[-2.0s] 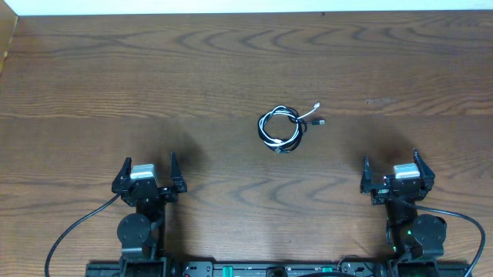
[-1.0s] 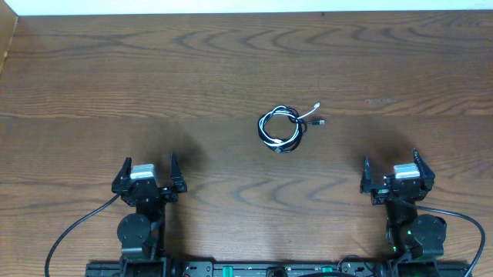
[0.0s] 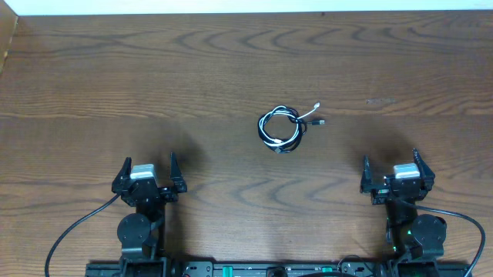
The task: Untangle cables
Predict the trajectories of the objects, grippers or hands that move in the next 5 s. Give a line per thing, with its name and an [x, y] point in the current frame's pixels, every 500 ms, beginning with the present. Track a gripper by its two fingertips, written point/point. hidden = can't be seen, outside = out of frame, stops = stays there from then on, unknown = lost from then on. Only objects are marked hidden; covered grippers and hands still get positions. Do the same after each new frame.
white cable: [282, 125] [282, 125] [282, 125] [282, 125] [282, 125] [282, 125] [282, 125] [282, 125] [284, 125] [289, 126] [291, 131]
robot's left gripper: [127, 156]/[169, 154] [164, 149]/[201, 163] [194, 144]/[221, 172] [220, 95]/[232, 124] [220, 66]/[233, 76] [219, 102]/[246, 104] [212, 111]/[240, 111] [230, 121]/[249, 121] [254, 127]/[268, 123] [270, 134]/[273, 133] [276, 113]/[277, 113]
robot's right gripper: [366, 157]/[411, 151] [345, 162]/[388, 144] [328, 168]/[361, 139] [335, 116]/[352, 80] [336, 68]/[338, 49] [322, 83]/[325, 80] [293, 115]/[312, 109] [297, 113]/[307, 112] [306, 116]/[315, 118] [311, 117]/[320, 120] [312, 104]/[318, 105]

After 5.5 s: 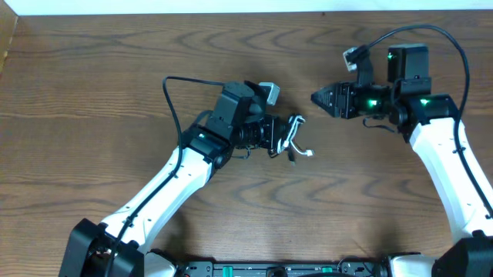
black cable: [287, 138] [280, 138] [272, 139] [267, 140] [262, 142] [286, 137] [310, 133] [313, 132] [326, 128] [328, 123] [327, 116]
white cable: [292, 136] [284, 136] [277, 137] [273, 140] [268, 144] [288, 139] [307, 134] [310, 138] [326, 134] [329, 128] [328, 117]
robot's left gripper: [289, 126]/[291, 126] [281, 120]/[282, 120] [282, 121]/[283, 121] [282, 121]/[283, 121] [281, 120]/[282, 120] [281, 120]/[282, 120] [268, 124]/[284, 128] [269, 117]/[293, 128] [305, 130]/[325, 145] [320, 128]/[337, 143] [326, 129]/[334, 137]
robot's right gripper: [312, 97]/[323, 96] [302, 108]/[310, 110] [281, 112]/[289, 115] [279, 121]/[284, 122] [283, 131]/[288, 133] [290, 141]/[290, 141] [314, 124]/[314, 124] [315, 129]/[315, 129] [324, 124]/[324, 124] [324, 110]/[324, 110] [321, 105]/[321, 105]

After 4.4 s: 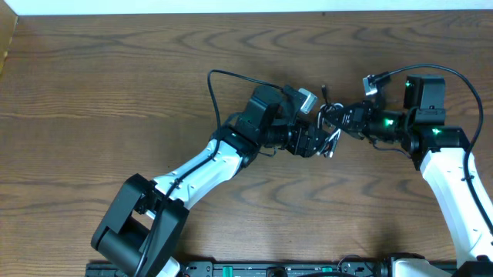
black cable: [329, 125] [326, 116] [330, 114] [329, 124] [327, 135] [315, 128] [289, 124] [285, 123] [283, 122] [281, 117] [278, 110]
white cable: [330, 130] [328, 119] [328, 113] [325, 123] [321, 132] [305, 123] [282, 118] [280, 116] [280, 117] [279, 114] [277, 109]
robot's left gripper: [318, 128]/[335, 143] [324, 128]/[337, 141] [324, 135]/[325, 136] [306, 133]/[307, 134] [292, 115]/[293, 116] [280, 92]/[281, 93] [276, 91]/[277, 92] [276, 90]/[277, 91] [277, 85]/[277, 85] [276, 83]/[276, 83] [274, 80]/[275, 80]
robot's right gripper: [326, 115]/[326, 115] [321, 105]/[321, 105] [334, 101]/[334, 101] [359, 133]/[359, 133] [388, 150]/[388, 150] [370, 171]/[370, 171] [340, 143]/[357, 148] [302, 126]/[315, 114] [286, 117]/[296, 100] [268, 112]/[283, 104] [272, 110]/[286, 115]

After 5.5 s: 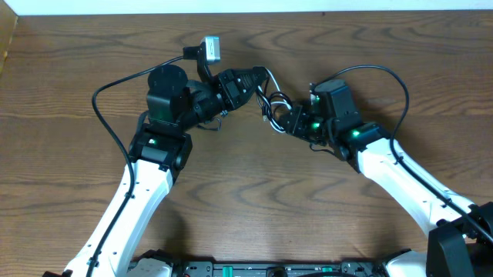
black cable: [275, 103] [268, 108] [252, 120] [244, 124] [238, 125] [232, 127] [225, 126] [220, 125] [227, 127] [237, 130] [246, 133]
white cable: [274, 103] [274, 119] [251, 136] [242, 140] [239, 142] [236, 143] [226, 139] [222, 137] [232, 136] [245, 134] [258, 132]
robot's left gripper: [261, 70]/[262, 70] [235, 83]/[236, 83] [237, 114]/[238, 114] [222, 117]/[232, 115] [224, 132]/[236, 131] [255, 153]/[262, 156] [252, 149]/[260, 152] [249, 144]/[256, 147] [243, 148]/[252, 151] [248, 152]/[250, 152] [266, 117]/[267, 118]
robot's right gripper: [282, 119]/[293, 124] [312, 137]/[323, 142] [312, 137]/[324, 141] [305, 135]/[322, 140] [303, 134]/[323, 140] [303, 138]/[324, 143] [303, 138]/[325, 143] [303, 138]/[325, 143] [303, 138]/[325, 143] [303, 138]/[325, 143] [294, 138]/[312, 139]

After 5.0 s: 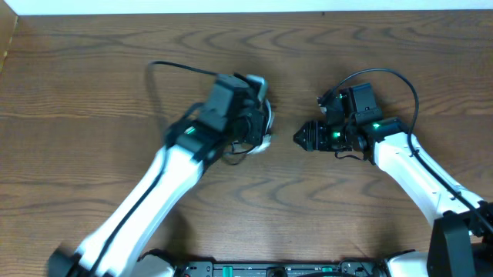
black cable: [246, 133] [254, 144] [263, 152] [277, 148] [278, 148] [279, 148] [299, 121] [287, 122] [290, 115] [287, 118] [247, 96]
white cable: [258, 132] [254, 140] [252, 147] [257, 151] [257, 151] [259, 151] [299, 113] [278, 128] [279, 128] [271, 138] [243, 131]
robot's left gripper: [266, 117]/[267, 118] [264, 105]/[265, 105] [268, 93]/[269, 93] [270, 106]/[275, 106] [278, 110]/[294, 113] [287, 105]/[297, 107] [309, 75]/[311, 75] [302, 68]/[304, 69] [302, 70]/[303, 70] [299, 67]/[300, 68] [236, 27]/[237, 27]
robot's right gripper: [294, 138]/[312, 139] [301, 111]/[315, 108] [297, 119]/[309, 120] [299, 117]/[314, 122] [342, 112]/[357, 122] [342, 113]/[357, 123] [336, 111]/[349, 121] [320, 107]/[328, 113] [296, 111]/[304, 117] [287, 128]/[287, 128] [325, 140]/[325, 140]

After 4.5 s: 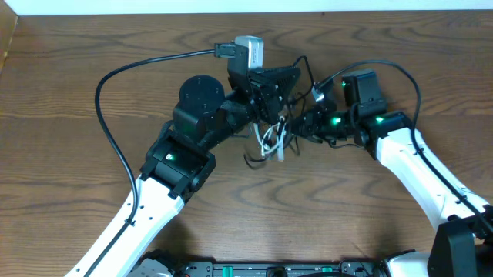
black cable: [287, 118] [247, 96] [213, 87] [201, 94] [201, 100] [203, 96] [217, 102] [260, 111] [269, 125] [267, 138] [273, 125]
white cable: [271, 138] [243, 131] [210, 133] [207, 138] [218, 142] [219, 145] [243, 149] [286, 148] [305, 148] [303, 154] [303, 154]
robot's left gripper: [299, 67]/[300, 68] [236, 27]/[237, 27] [175, 26]/[176, 25] [168, 9]/[168, 9] [169, 11]/[169, 11] [169, 15]/[169, 15] [141, 8]/[141, 7] [80, 0]/outside [39, 7]/[39, 6] [122, 27]/[123, 27] [147, 0]/[147, 1]
robot's right gripper: [287, 128]/[287, 128] [325, 140]/[325, 140] [320, 122]/[332, 126] [261, 120]/[277, 113] [238, 136]/[249, 121] [225, 134]/[226, 131] [269, 124]/[269, 124] [365, 133]/[365, 133] [399, 146]/[399, 146] [354, 126]/[373, 133] [343, 116]/[370, 122]

